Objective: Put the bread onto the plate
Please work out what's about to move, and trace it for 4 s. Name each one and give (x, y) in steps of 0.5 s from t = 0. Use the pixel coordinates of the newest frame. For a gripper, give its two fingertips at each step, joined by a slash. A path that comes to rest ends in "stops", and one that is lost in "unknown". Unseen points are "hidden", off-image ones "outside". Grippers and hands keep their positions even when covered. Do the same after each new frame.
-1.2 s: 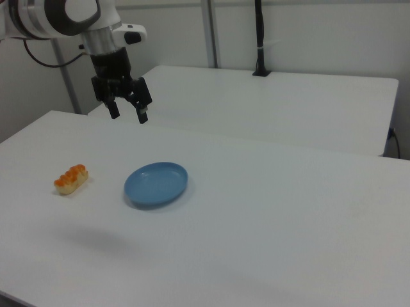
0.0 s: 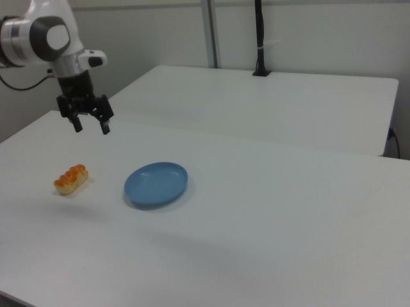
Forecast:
orange-topped bread: (71, 179) (71, 179) (70, 178) (74, 176) (103, 176) (132, 176) (155, 177) (154, 180) (153, 182)
gripper: (107, 134)/(81, 132) (81, 162)/(59, 158) (77, 182)/(56, 179) (70, 178)/(64, 177) (107, 166)/(102, 165) (158, 173)/(154, 172) (161, 177)/(145, 177) (162, 156)/(136, 155) (146, 130)/(121, 126)

